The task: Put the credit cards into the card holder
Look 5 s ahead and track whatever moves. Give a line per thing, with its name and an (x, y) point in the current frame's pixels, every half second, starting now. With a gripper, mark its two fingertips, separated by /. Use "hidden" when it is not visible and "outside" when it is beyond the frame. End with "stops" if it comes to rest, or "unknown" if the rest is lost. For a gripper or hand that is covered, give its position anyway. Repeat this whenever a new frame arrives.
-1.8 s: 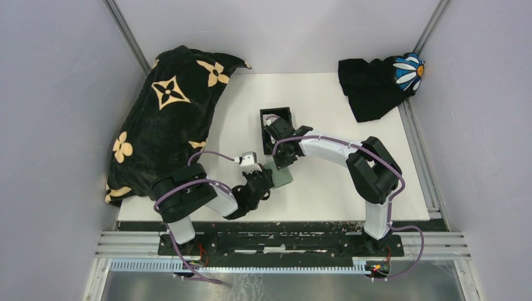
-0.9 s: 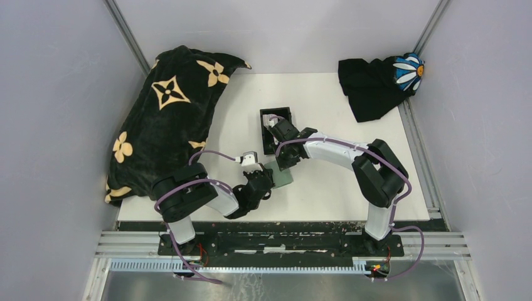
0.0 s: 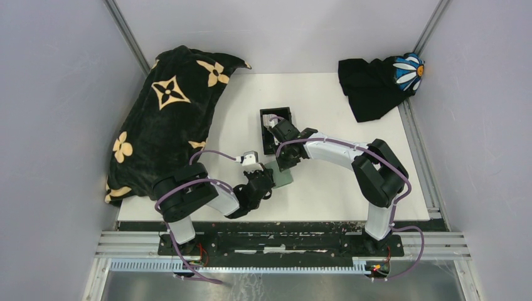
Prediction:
green card holder: (278, 174) (279, 173) (281, 172) (283, 170) (285, 169) stops
robot's right gripper: (280, 169)/(280, 169) (280, 170)/(280, 170) (282, 168)/(282, 168) (283, 165)/(283, 165) (284, 164)/(284, 164) (285, 163)/(285, 163) (286, 163)/(286, 163) (283, 161)/(285, 161) (283, 161)/(284, 161) (283, 157)/(283, 157) (290, 158)/(290, 158)

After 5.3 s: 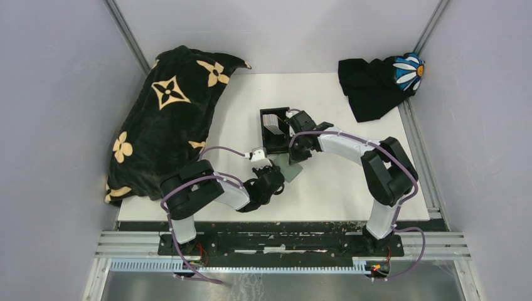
robot's right gripper: (290, 162)/(290, 162) (290, 163)/(290, 163) (288, 159)/(292, 159) (292, 154)/(298, 154) (290, 157)/(295, 158) (289, 157)/(295, 158) (290, 158)/(297, 160) stops

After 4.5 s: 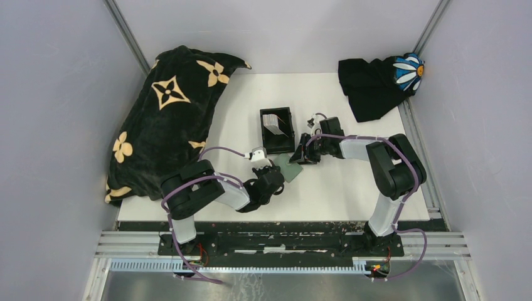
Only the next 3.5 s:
robot's left gripper: (279, 167)/(279, 167) (279, 167)/(279, 167) (279, 167)/(279, 167) (279, 167)/(279, 167) (278, 166)/(278, 166) (278, 166)/(278, 166) (275, 165)/(277, 165) (262, 166)/(271, 164)

